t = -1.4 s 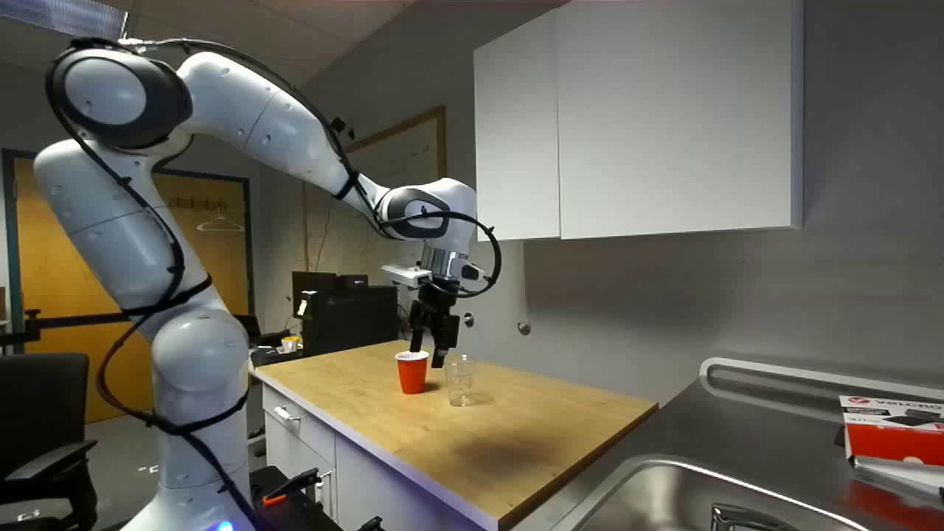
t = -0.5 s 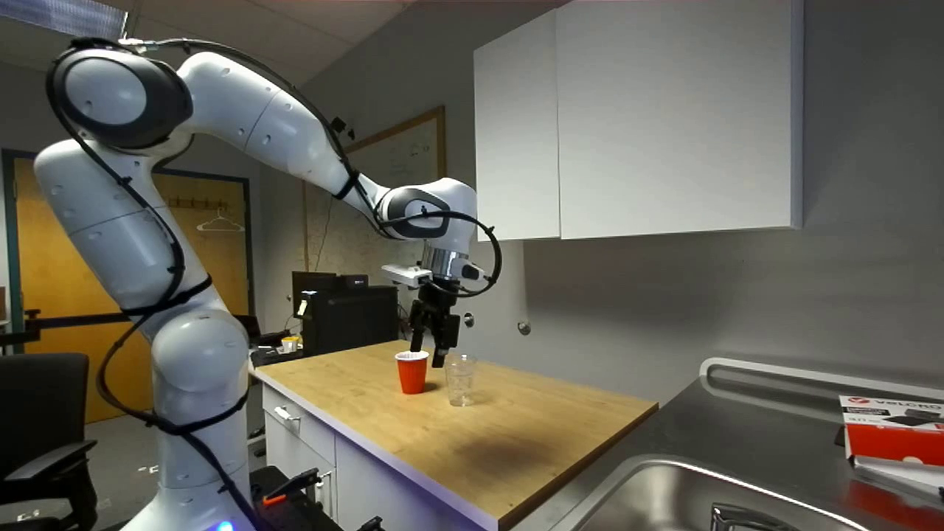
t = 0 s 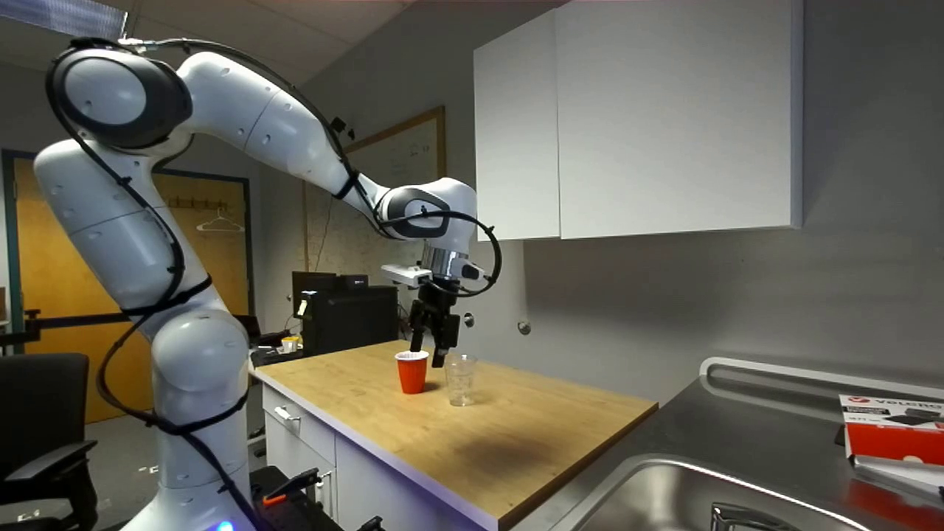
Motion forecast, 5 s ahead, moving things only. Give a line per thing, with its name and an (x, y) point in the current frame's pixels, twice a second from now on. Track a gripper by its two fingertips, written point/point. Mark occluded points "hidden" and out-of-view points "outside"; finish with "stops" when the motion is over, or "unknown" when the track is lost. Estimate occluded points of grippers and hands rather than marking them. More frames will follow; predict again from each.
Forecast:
gripper: (438, 367)/(417, 353) (442, 368)/(421, 355) (448, 363)/(428, 354) (444, 358)/(425, 353) (437, 354)/(418, 350) (427, 351)/(406, 349) (413, 352)/(390, 352) (402, 354)/(378, 355) (407, 355)/(379, 356) (415, 361)/(386, 359) (410, 367)/(393, 365)

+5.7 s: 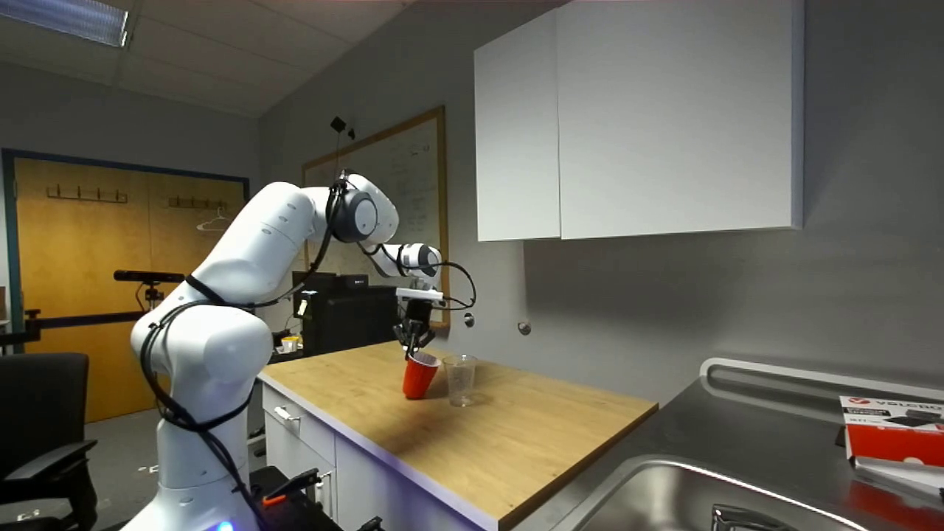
red plastic cup: (420, 375) (426, 367) (422, 355) (414, 339) (415, 316) (431, 310) (430, 315) stops
gripper: (411, 359)/(409, 359) (418, 351)/(416, 351) (413, 340)/(411, 339) (406, 324)/(404, 324) (407, 300)/(405, 300) (428, 296)/(427, 296) (429, 302)/(428, 301) (429, 308)/(428, 308) stops

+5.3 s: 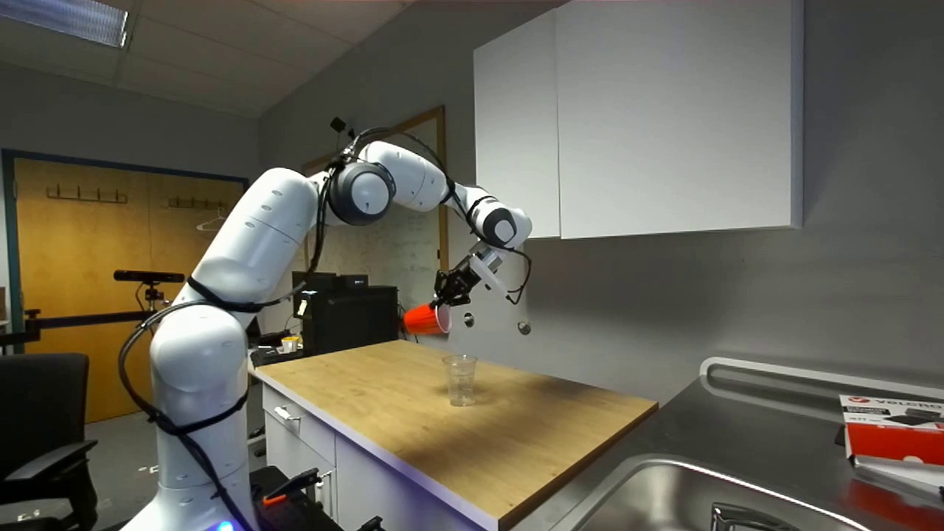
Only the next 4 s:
small dark brown pieces: hidden hidden hidden hidden hidden (451, 342) (455, 354) (460, 382) (462, 395)

